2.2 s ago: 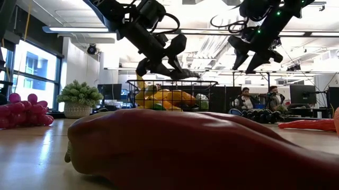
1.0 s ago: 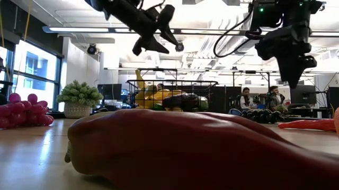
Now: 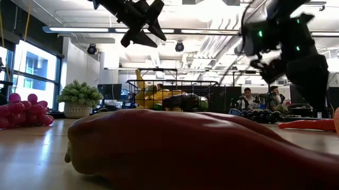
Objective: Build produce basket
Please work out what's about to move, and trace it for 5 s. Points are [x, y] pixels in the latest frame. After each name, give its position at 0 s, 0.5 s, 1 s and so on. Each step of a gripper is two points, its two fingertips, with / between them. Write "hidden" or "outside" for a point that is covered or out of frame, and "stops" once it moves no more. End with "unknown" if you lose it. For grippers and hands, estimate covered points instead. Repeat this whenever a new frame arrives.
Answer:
thin bright red chili pepper: [315, 125] [315, 125] [284, 95] [247, 64] [209, 49] [200, 59] [197, 84] [195, 97] [193, 104] stops
robot's left gripper: [158, 46]/[165, 40] [158, 46]/[166, 40] [158, 46]/[165, 40] [158, 46]/[166, 41] [155, 50]/[162, 46] [153, 53]/[160, 48] [152, 53]/[159, 50] [153, 53]/[160, 48] [159, 44]/[164, 36] [160, 27]/[158, 10] [148, 4]/outside
robot's right gripper: [322, 112]/[322, 112] outside [331, 118]/[331, 119] [251, 68]/[252, 71] [207, 52]/[208, 54] [197, 63]/[198, 65] [193, 80]/[196, 83] [192, 78]/[199, 86] [195, 56]/[201, 66] [194, 46]/[201, 57] [193, 34]/[202, 49]

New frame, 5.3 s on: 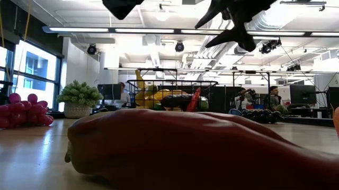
large dark red pepper: [201, 150] [201, 150] [201, 150] [200, 150] [197, 150] [205, 148] [224, 113] [230, 61] [221, 73] [209, 64] [195, 69]
robot's left gripper: [143, 0]/outside [152, 45]/[110, 13] [158, 92]/[95, 68] [148, 91]/[63, 67] [147, 149]/[61, 159] [131, 153]/[96, 159] [162, 117]/[151, 114] [193, 73]/[190, 68] [204, 79]/[206, 77] [201, 67]/[205, 64] [185, 75]/[188, 72]
robot's right gripper: [197, 30]/[206, 47] [204, 35]/[215, 51] [207, 39]/[217, 54] [208, 41]/[219, 56] [209, 42]/[220, 57] [210, 44]/[222, 58] [214, 50]/[226, 63] [210, 56]/[221, 66] [215, 52]/[225, 59] [220, 55]/[229, 61] [226, 61]/[235, 65]

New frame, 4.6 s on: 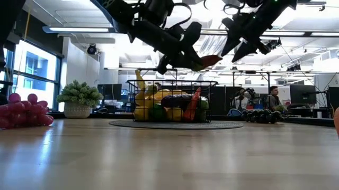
large dark red pepper: [207, 62] [194, 71] [188, 77] [189, 82] [192, 95] stops
robot's left gripper: [199, 66]/[202, 64] [185, 75]/[188, 72] [183, 79]/[187, 76] [182, 80]/[189, 75] [184, 73]/[191, 67] [183, 49]/[189, 42] [166, 32]/[170, 24] [146, 23]/[147, 13] [139, 19]/[141, 5] [122, 28]/[129, 14] [116, 24]/[123, 8]
robot's right gripper: [221, 57]/[230, 62] [226, 61]/[235, 66] [226, 61]/[235, 66] [227, 62]/[236, 67] [227, 62]/[236, 67] [229, 48]/[235, 59] [242, 34]/[248, 51] [259, 35]/[263, 57] outside/[273, 36] outside/[311, 16] outside/[311, 91]

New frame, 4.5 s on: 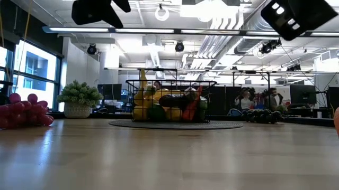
round orange fruit: [338, 123] [338, 124] [338, 124] [338, 129] [297, 90] [200, 51] [155, 47] [157, 55] [162, 62] hidden hidden
robot's left gripper: [122, 28]/[129, 14] [116, 24]/[123, 8] [116, 24]/[123, 8] [116, 24]/[123, 8] [107, 24]/[111, 11] [101, 27]/[103, 19] [88, 28]/[88, 22] [81, 32]/[83, 27] [80, 37]/[85, 32] [75, 39]/[82, 34] [74, 40]/[83, 33]
robot's right gripper: outside/[311, 16] outside/[311, 91] outside/[318, 132] outside outside/[320, 120] [185, 40]/[184, 49] [142, 41]/[146, 46] [151, 47]/[154, 49] [162, 66]/[165, 67] [164, 85]/[166, 85] [163, 83]/[169, 84]

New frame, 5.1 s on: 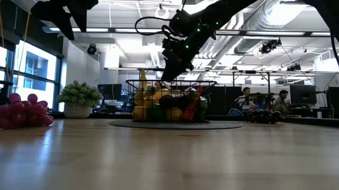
bunch of red grapes: [22, 112] [22, 112] [22, 112] [22, 112] [20, 113] [17, 113] [24, 108] [58, 88] [107, 69] [130, 57] [136, 51]
robot's left gripper: [73, 40]/[84, 33] [51, 47]/[69, 41] [23, 67]/[47, 65] [8, 92]/[36, 92] outside/[25, 111] outside/[21, 122] [17, 123]/[21, 123] [64, 97]/[66, 97] [113, 73]/[115, 72] [138, 62]/[139, 61] [142, 51]/[143, 50]
robot's right gripper: [163, 81]/[168, 82] [162, 73]/[168, 75] [163, 73]/[168, 75] [163, 73]/[168, 75] [163, 73]/[168, 75] [163, 73]/[169, 75] [166, 71]/[171, 73] [172, 72]/[178, 74] [177, 64]/[184, 66] [179, 60]/[186, 63] [178, 60]/[187, 64]

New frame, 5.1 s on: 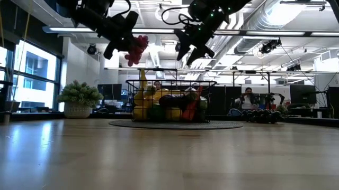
bunch of red grapes: [136, 50] [140, 65] [141, 79] [142, 80] [144, 79] [150, 82] [158, 85] [161, 87] stops
yellow banana: [142, 87] [143, 88] [143, 92] [143, 93] stops
robot's left gripper: [142, 51]/[142, 50] [145, 68]/[146, 67] [144, 81]/[146, 80] [141, 83]/[148, 78] [141, 81]/[148, 75] [141, 78]/[148, 73] [140, 67]/[146, 63] [137, 63]/[143, 59] stops
robot's right gripper: [178, 60]/[186, 64] [177, 60]/[186, 64] [178, 60]/[187, 64] [181, 62]/[190, 66] [185, 54]/[194, 58] [186, 53]/[195, 57] [192, 58]/[201, 62] [194, 55]/[204, 61] [209, 48]/[219, 56] [245, 38]/[253, 50] [303, 16]/[308, 33]

